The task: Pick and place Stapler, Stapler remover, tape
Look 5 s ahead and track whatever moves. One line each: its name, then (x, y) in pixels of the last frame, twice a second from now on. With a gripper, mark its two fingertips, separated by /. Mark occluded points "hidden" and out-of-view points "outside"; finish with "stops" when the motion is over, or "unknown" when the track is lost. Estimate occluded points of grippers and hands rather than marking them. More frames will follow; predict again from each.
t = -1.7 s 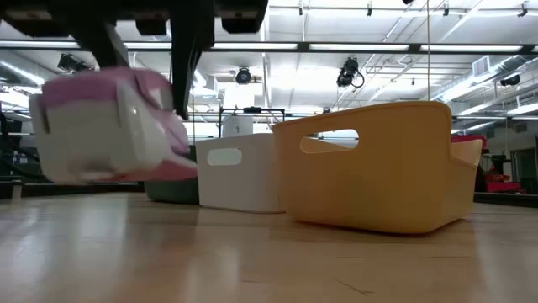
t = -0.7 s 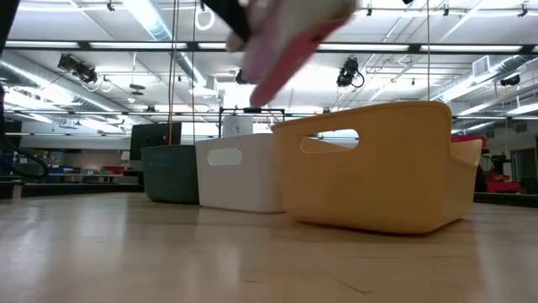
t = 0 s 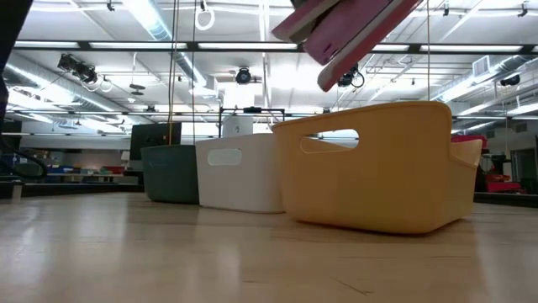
pink and white stapler: (357, 20) (372, 18) (378, 44) (377, 89) (378, 110) (417, 127) (427, 130) stops
robot's left gripper: (352, 12)/outside (360, 2)/outside (368, 61)/(387, 26) (364, 100)/(388, 74) (360, 114)/(388, 85) (352, 122)/(392, 79) (379, 95)/(415, 44) (366, 61)/(397, 13) (331, 8)/outside (300, 10)/outside (302, 51)/(316, 28)
robot's right gripper: outside outside outside outside/(381, 2) outside/(381, 3) outside/(381, 3) outside/(381, 3) outside/(382, 4) outside outside outside/(403, 5)

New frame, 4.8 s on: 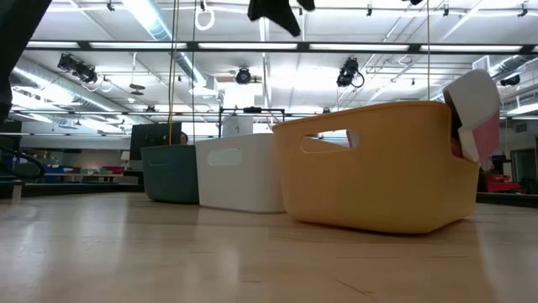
pink and white stapler: (427, 130) (427, 130) (427, 130) (427, 130) (426, 126) (428, 127) (427, 129) (408, 130) (396, 132) (388, 132) (381, 133)
robot's left gripper: (297, 32)/(309, 9) (288, 52)/(299, 28) (263, 20)/(269, 1) (259, 22)/(265, 5) stops
robot's right gripper: outside outside/(420, 8) (478, 5)/(430, 32) (493, 82)/(411, 102) (498, 126)/(410, 139) (504, 145)/(413, 157) (498, 147)/(417, 157) (485, 127)/(409, 138) (454, 125)/(389, 129) (456, 111)/(393, 117) (446, 108)/(388, 113)

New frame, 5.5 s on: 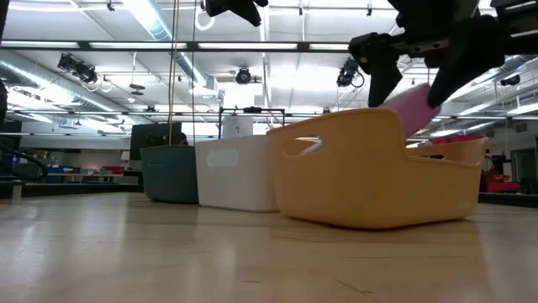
pink and white stapler: (374, 133) (382, 151) (388, 165) stops
robot's left gripper: (259, 23)/(264, 6) (259, 23)/(264, 6) (259, 23)/(264, 6) (258, 21)/(263, 3) outside outside outside outside (130, 7)/(130, 7) (135, 39)/(135, 39) (141, 69)/(141, 69)
robot's right gripper: (425, 106)/(372, 108) (428, 112)/(375, 115) (388, 46)/(359, 58) (368, 23)/(359, 33) (359, 2)/(357, 5) outside outside outside stops

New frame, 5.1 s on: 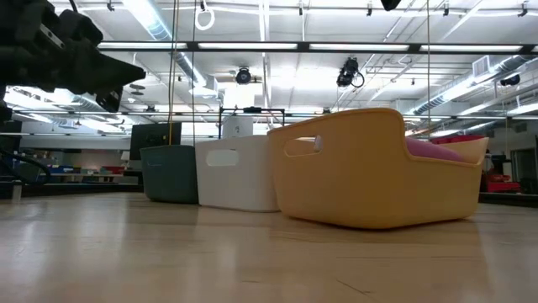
robot's left gripper: (142, 74)/(142, 74) (144, 89)/(143, 88) stops
robot's right gripper: outside outside outside outside outside (368, 25)/(367, 25) (400, 44)/(399, 45) (411, 58)/(410, 59) (417, 55)/(417, 55) (422, 74)/(421, 74) (429, 82)/(428, 83)

